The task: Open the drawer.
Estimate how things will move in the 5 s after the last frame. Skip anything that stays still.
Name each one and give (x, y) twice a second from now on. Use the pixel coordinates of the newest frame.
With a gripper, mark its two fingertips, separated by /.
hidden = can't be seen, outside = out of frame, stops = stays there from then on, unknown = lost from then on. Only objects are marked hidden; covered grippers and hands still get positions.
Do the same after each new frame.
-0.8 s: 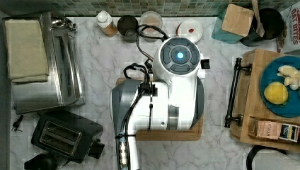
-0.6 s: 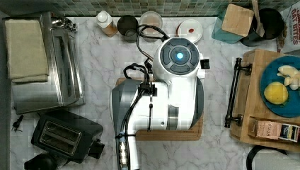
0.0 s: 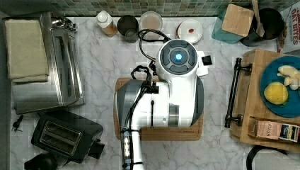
wooden drawer with black handle: (271, 99) (271, 99) (271, 99) (271, 99) (271, 99) (271, 99) (271, 99) (271, 99) (271, 99) (269, 99) (260, 97)
gripper: (180, 84)/(160, 71) (202, 79)/(178, 75) (238, 81)/(214, 76) (250, 91)/(227, 85) (249, 83)/(226, 79) (247, 86)/(225, 83) (242, 88)/(221, 85) (241, 89)/(220, 86) (239, 94)/(220, 89) (235, 96)/(216, 91) (232, 96)/(214, 91)

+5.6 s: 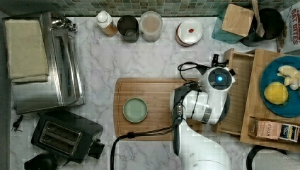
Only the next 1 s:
wooden drawer with black handle: (249, 95) (230, 92) (222, 91)
gripper: (213, 93)/(195, 88) (193, 89)/(175, 85) (186, 88)/(168, 83)

